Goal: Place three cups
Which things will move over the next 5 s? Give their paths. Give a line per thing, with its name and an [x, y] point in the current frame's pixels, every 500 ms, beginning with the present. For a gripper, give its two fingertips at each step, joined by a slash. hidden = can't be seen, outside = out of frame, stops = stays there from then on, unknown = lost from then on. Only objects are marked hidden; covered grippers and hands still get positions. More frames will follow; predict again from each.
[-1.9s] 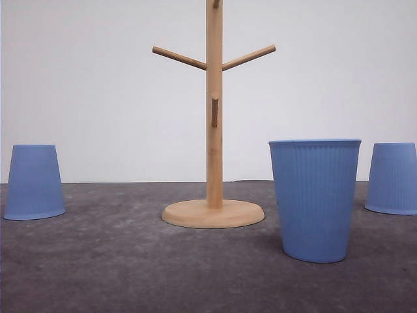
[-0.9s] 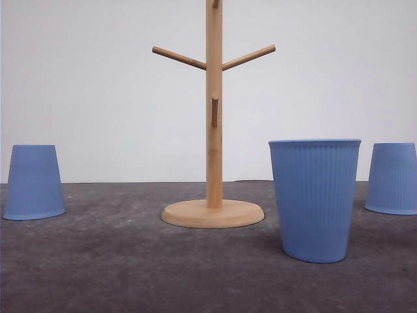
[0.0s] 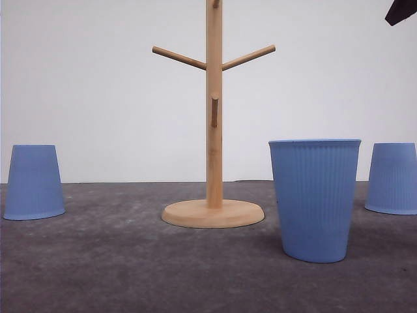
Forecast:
blue ribbed cup: [34, 183] [34, 183] [34, 183] [34, 183] [35, 183] [37, 181] [41, 160] [63, 97] [91, 46] [119, 40] [152, 62]
left gripper: outside outside [65, 166]/[0, 176] [69, 173]/[5, 184] [71, 182]/[11, 191] [66, 182]/[14, 190] [66, 159]/[17, 170] [85, 83]/[48, 114] [108, 25]/[86, 69] [136, 18]/[117, 64] [168, 39]/[150, 86]
right gripper: [388, 23]/[416, 38] [384, 18]/[415, 31] [380, 13]/[414, 24] [378, 10]/[413, 22] stops

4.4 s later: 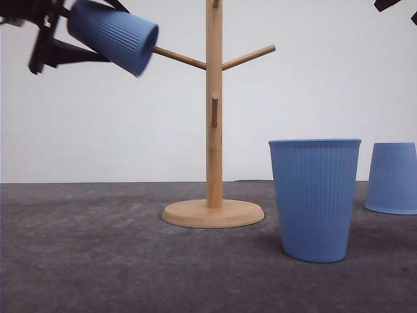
blue ribbed cup: [114, 37] [150, 60] [160, 71] stops
blue ribbed cup: [394, 179] [394, 179] [394, 179] [394, 179] [394, 179] [394, 179] [394, 179] [393, 179] [387, 179] stops
left gripper: [131, 14]/[111, 61] [167, 38]/[149, 84] [177, 43]/[155, 97] [180, 45]/[155, 102] [146, 23]/[100, 82] [74, 18]/[35, 68] [27, 14]/[0, 57] [18, 11]/[0, 54] [16, 12]/[0, 55] [14, 14]/[0, 57] [13, 15]/[0, 57]
right gripper: [377, 9]/[413, 22] [377, 9]/[413, 22] [377, 9]/[413, 22] [378, 11]/[414, 23] [393, 28]/[416, 45] [402, 77]/[416, 91] [389, 134]/[416, 144] [374, 174]/[416, 178] [390, 157]/[416, 164] [374, 163]/[414, 171] [361, 174]/[413, 180]

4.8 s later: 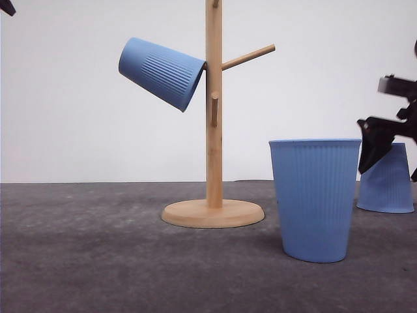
blue ribbed cup: [385, 179] [388, 178] [392, 178] [394, 139] [383, 59] [321, 46] [276, 60] [264, 71] stops
left gripper: [13, 15]/[0, 57] [13, 15]/[0, 57] [12, 16]/[0, 57] [12, 16]/[0, 57] [12, 15]/[0, 57] [12, 14]/[0, 56] [13, 12]/[0, 55] [17, 8]/[0, 52] stops
right gripper: [361, 173]/[412, 181] [362, 174]/[414, 179] [362, 175]/[416, 178] [361, 131]/[416, 144] [369, 31]/[408, 70] [308, 21]/[332, 65] [262, 34]/[290, 77] [249, 42]/[280, 88] [260, 33]/[294, 86] [300, 44]/[345, 91] [327, 108]/[381, 138]

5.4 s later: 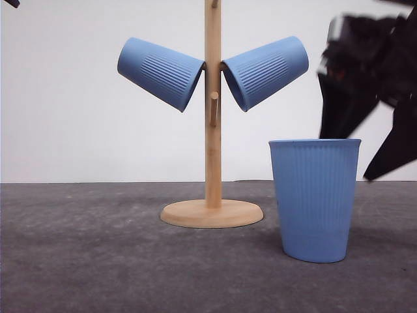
blue ribbed cup: [315, 198] [331, 124] [286, 20] [238, 0] hidden hidden hidden [195, 0] [212, 0] [212, 17] [210, 55]
left gripper: [18, 7]/[0, 52] outside [99, 0]/[89, 46] [202, 0]/[199, 31] [235, 0]/[237, 19] [267, 0]/[274, 7] [288, 0]/[299, 0] [290, 0]/[305, 0] [277, 0]/[287, 29] [248, 0]/[251, 70] [247, 35]/[244, 101]
right gripper: [326, 160]/[366, 179] [349, 124]/[368, 143] [295, 35]/[306, 52] [283, 0]/[293, 0] [278, 0]/[288, 0] [273, 0]/[283, 0] [270, 0]/[279, 0] [267, 0]/[274, 0] [287, 0]/[287, 30] [313, 0]/[309, 29] [321, 0]/[317, 34]

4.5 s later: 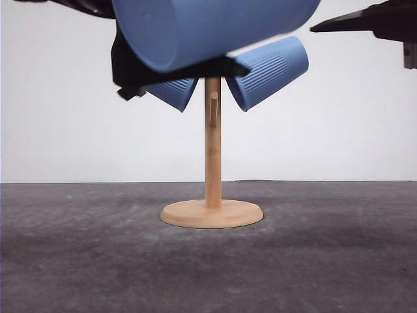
blue ribbed cup: [212, 17] [210, 55] [208, 93] [208, 114] [204, 121] [217, 124] [215, 120] [212, 124] stops
left gripper: [248, 0]/[251, 70] [247, 35]/[244, 101] [247, 71]/[236, 132] [243, 89]/[233, 149] [233, 89]/[228, 153] [235, 81]/[231, 156] [244, 53]/[236, 133] [201, 40]/[174, 130] [137, 15]/[108, 107] [96, 36]/[73, 104] [31, 9]/[16, 92]
right gripper: [313, 0]/[309, 29] [321, 0]/[317, 34] [329, 0]/[324, 39] [332, 0]/[327, 40] [332, 0]/[327, 40] [332, 0]/[328, 40] [333, 0]/[329, 40] [334, 0]/[330, 40] [378, 38]/[350, 96] [358, 90]/[374, 129] outside

